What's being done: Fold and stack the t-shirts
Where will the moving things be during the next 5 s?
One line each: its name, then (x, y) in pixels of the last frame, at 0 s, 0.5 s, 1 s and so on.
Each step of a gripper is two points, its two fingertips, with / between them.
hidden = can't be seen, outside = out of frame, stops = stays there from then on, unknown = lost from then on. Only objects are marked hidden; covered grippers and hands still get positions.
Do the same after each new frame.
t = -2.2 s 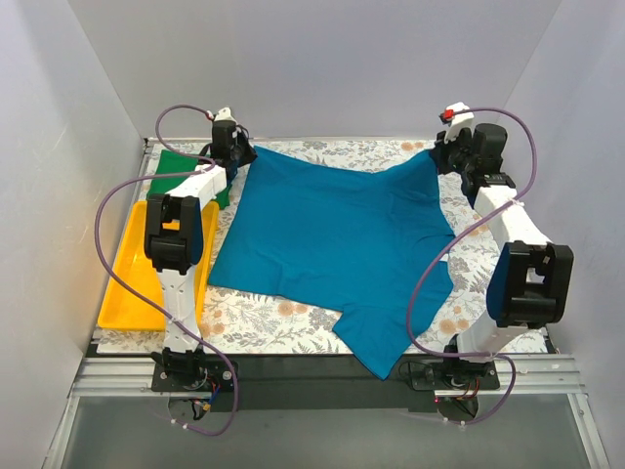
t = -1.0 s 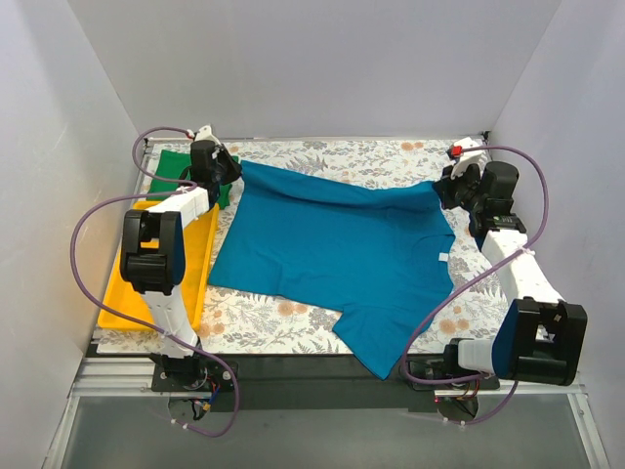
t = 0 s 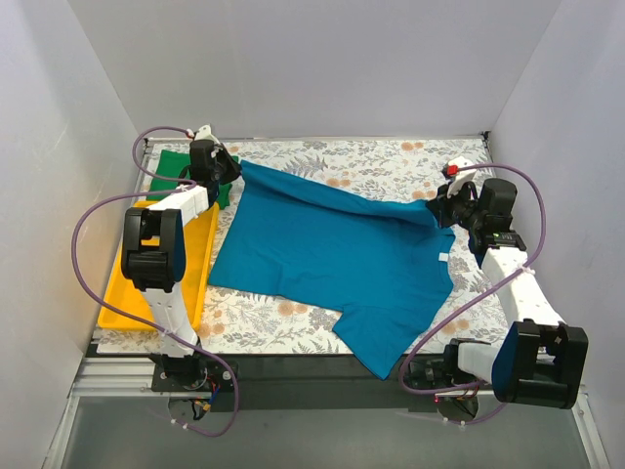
robot's left gripper: (242, 164)/(242, 164) (240, 165)/(240, 165) (241, 170)/(241, 170) (241, 175)/(241, 175) (240, 183)/(241, 181) (226, 166)/(230, 155) (229, 171)/(232, 159) (230, 178)/(233, 167) (232, 188)/(235, 177) (232, 193)/(235, 182) (229, 199)/(232, 187)
robot's right gripper: (428, 202)/(428, 202) (424, 213)/(424, 213) (422, 219)/(422, 219) (421, 221)/(421, 221) (420, 223)/(420, 223) (417, 227)/(417, 227) (411, 238)/(411, 238) (401, 248)/(401, 248) (398, 250)/(398, 250) (394, 255)/(394, 255) (392, 290)/(399, 265)

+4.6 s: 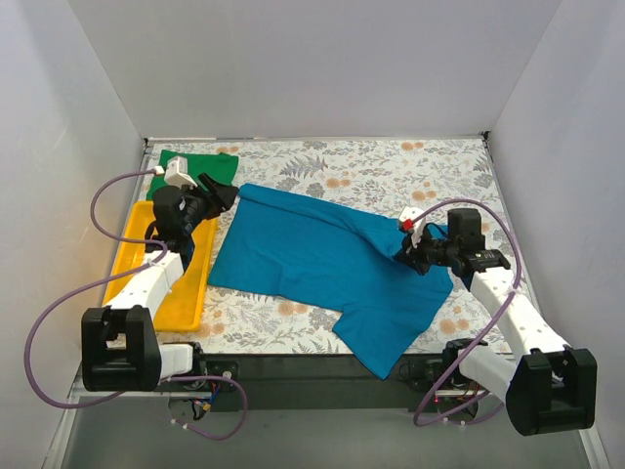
robot's left gripper: (232, 194)/(235, 182) (228, 199)/(232, 188) (218, 219)/(223, 206) (219, 223)/(224, 210) (219, 223)/(225, 210) (219, 223)/(225, 210) (220, 224)/(226, 211) (221, 225)/(227, 212) (223, 227)/(228, 213) (225, 227)/(230, 214) (229, 228)/(234, 214)
robot's right gripper: (393, 256)/(393, 256) (392, 286)/(401, 261) (376, 239)/(387, 230) (373, 243)/(383, 237) (373, 243)/(382, 238) (376, 242)/(377, 241) (374, 241)/(374, 241) (365, 253)/(365, 253) (365, 260)/(365, 260) (356, 267)/(356, 267) (359, 270)/(362, 263)

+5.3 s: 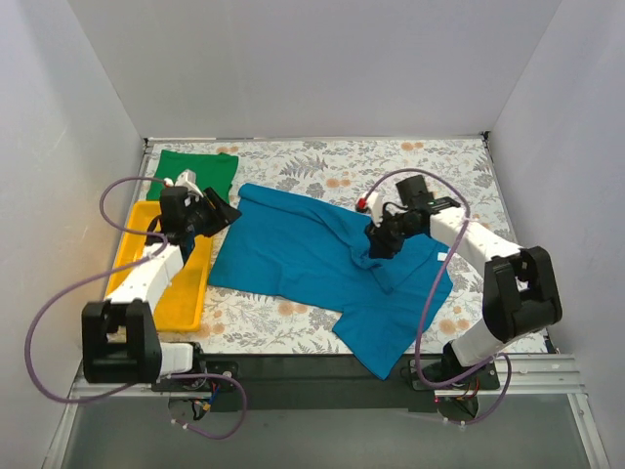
robot's left gripper: (236, 218)/(239, 207) (245, 182)/(247, 174) (244, 186)/(248, 179) (245, 188)/(249, 183) (248, 186)/(251, 181) (250, 184)/(250, 184) (249, 183)/(249, 183) (247, 190)/(247, 190) (243, 194)/(243, 194) (235, 203)/(235, 203) (232, 205)/(237, 197)
robot's right gripper: (369, 256)/(373, 247) (376, 255)/(381, 246) (376, 255)/(380, 246) (377, 255)/(382, 246) (377, 256)/(382, 248) (378, 255)/(383, 247) (379, 255)/(384, 247) (380, 255)/(385, 246) (380, 255)/(385, 246) (381, 254)/(386, 246) (389, 250)/(395, 243)

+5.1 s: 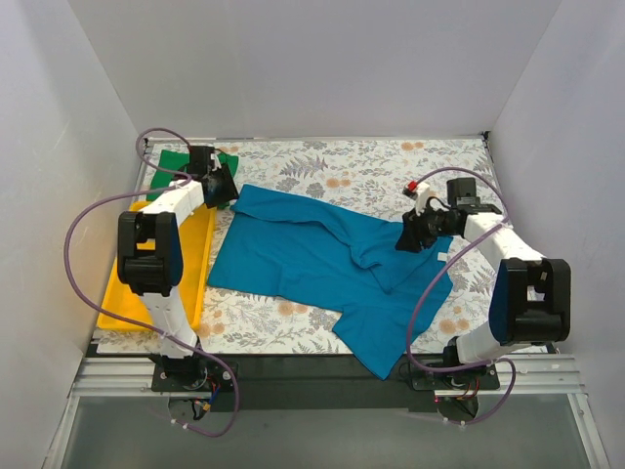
teal t-shirt: (340, 264) (340, 264) (340, 264) (348, 263) (353, 261) (358, 259) stops
robot's left gripper: (231, 202)/(238, 192) (219, 188)/(228, 171) (222, 221)/(230, 205) (222, 220)/(230, 204) (238, 214)/(245, 200) (260, 201)/(266, 190) (264, 208)/(270, 197) (243, 197)/(252, 182) (225, 226)/(235, 211) stops
robot's right gripper: (395, 247)/(403, 240) (434, 235)/(445, 234) (433, 238)/(443, 239) (447, 234)/(447, 234) (452, 227)/(452, 227) (455, 216)/(455, 216) (458, 209)/(458, 209) (456, 218)/(472, 215) (386, 264)/(391, 245) (386, 250)/(392, 239) (379, 244)/(379, 244)

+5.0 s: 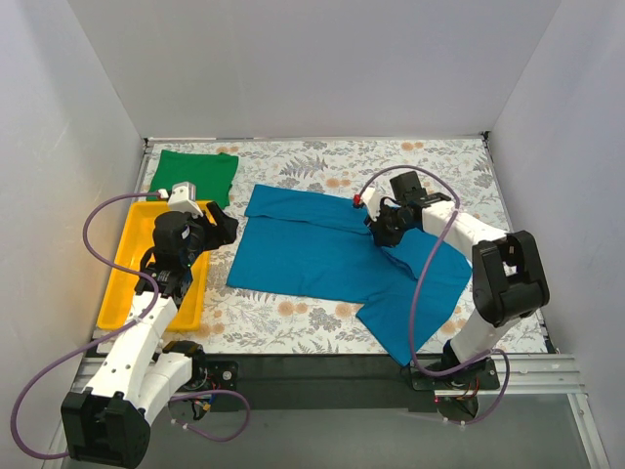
teal t-shirt: (361, 257) (361, 257) (361, 257) (361, 257) (361, 257) (361, 257) (361, 257) (361, 257) (371, 251) (383, 243) (383, 243)
robot's right gripper: (374, 244)/(376, 242) (382, 243)/(386, 237) (453, 213)/(461, 213) (456, 210)/(462, 212) (456, 211)/(456, 211) (460, 221)/(460, 221) (459, 210)/(473, 213) (455, 209)/(471, 212) (460, 215)/(462, 215) (465, 195)/(466, 195) (459, 181)/(477, 182)

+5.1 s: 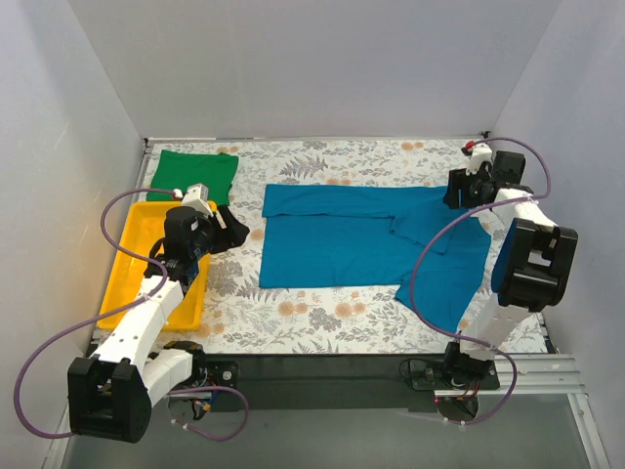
robot's left gripper: (239, 238)/(248, 222) (265, 272)/(269, 255) (260, 288)/(262, 274) (261, 277)/(261, 277) stops
robot's right gripper: (444, 199)/(463, 195) (410, 268)/(425, 241) (421, 293)/(429, 263) (441, 306)/(441, 279) (448, 333)/(438, 309) (448, 331)/(442, 318) (447, 329)/(444, 321) (449, 336)/(443, 323) (445, 328)/(444, 327) (428, 289)/(427, 279) (427, 280)/(428, 265)

